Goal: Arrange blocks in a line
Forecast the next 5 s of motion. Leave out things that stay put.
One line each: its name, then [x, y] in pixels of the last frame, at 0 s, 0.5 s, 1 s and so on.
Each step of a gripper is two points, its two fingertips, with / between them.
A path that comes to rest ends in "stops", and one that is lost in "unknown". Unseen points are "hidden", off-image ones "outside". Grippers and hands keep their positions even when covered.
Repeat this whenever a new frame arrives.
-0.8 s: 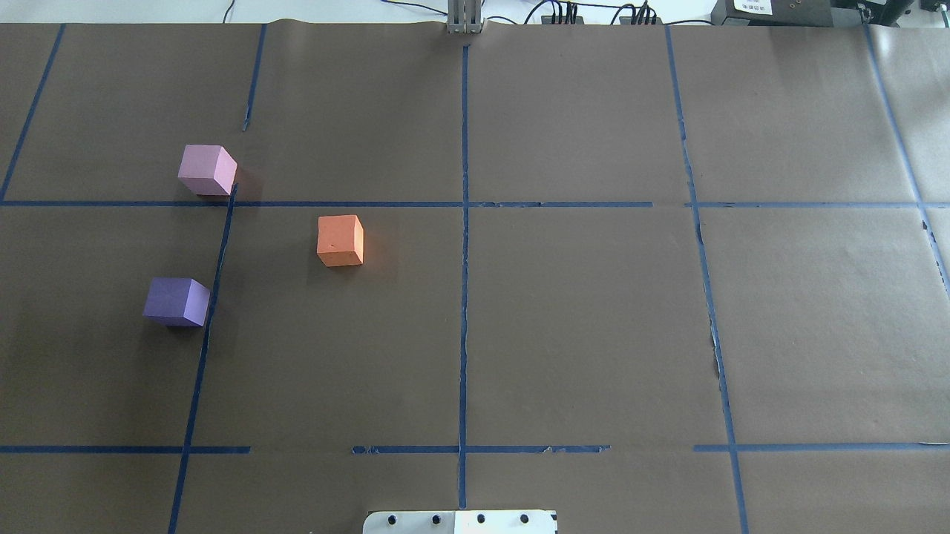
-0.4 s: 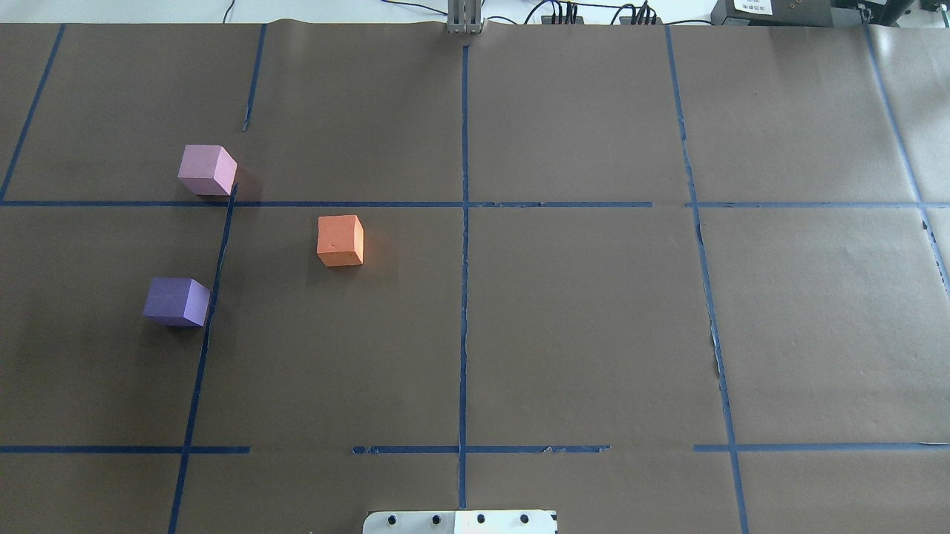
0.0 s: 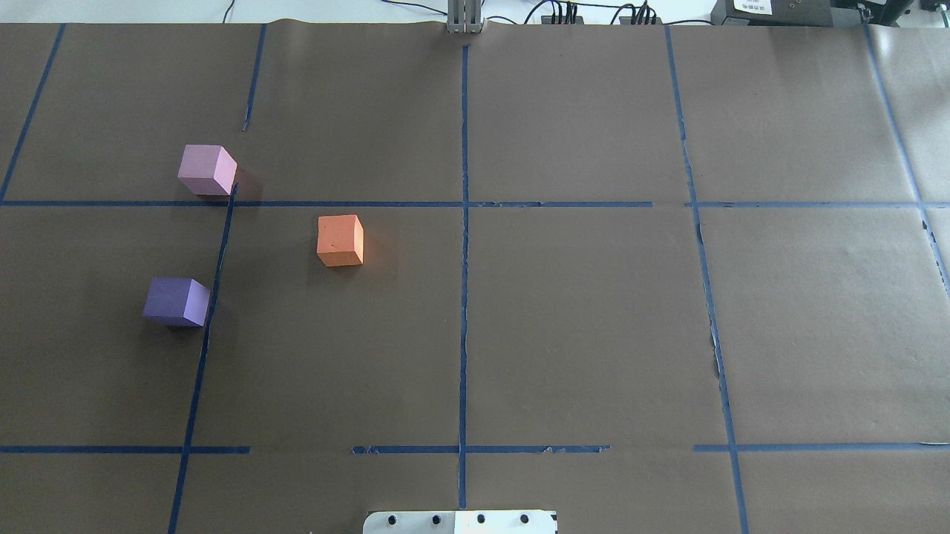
orange block: [340, 240] [340, 240] [340, 240] [340, 240] [340, 240] [340, 240] [309, 234] [245, 223] [207, 228] [187, 231] [188, 231]
robot's left gripper: outside [36, 141]/[86, 156] [207, 165]/[263, 166] [302, 209]/[358, 206] [310, 230]/[364, 228] [317, 247]/[365, 246] [320, 248]/[352, 248] [230, 228]/[262, 231] [176, 232]/[208, 236] [175, 236]/[207, 240] [159, 228]/[213, 234]

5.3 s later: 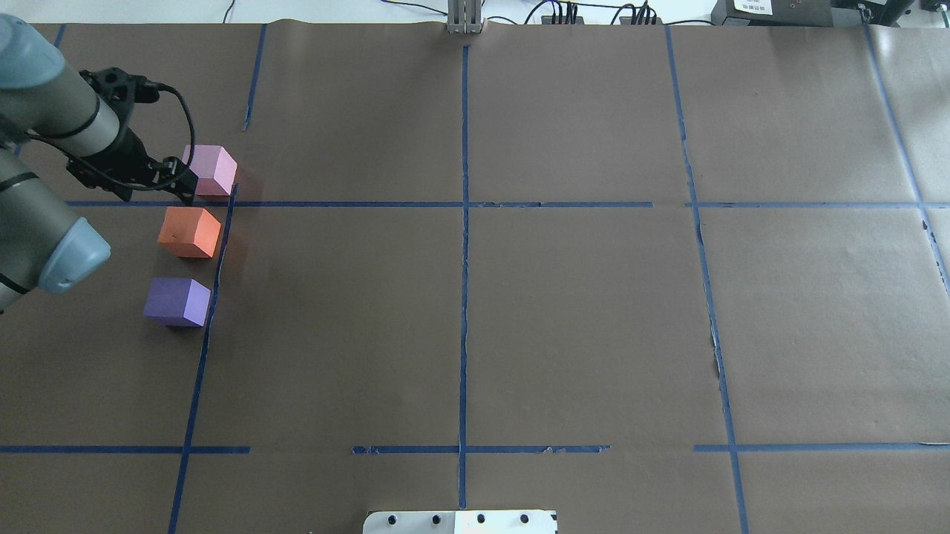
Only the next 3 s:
robot's left gripper: [125, 194]/[183, 199] outside outside outside stops

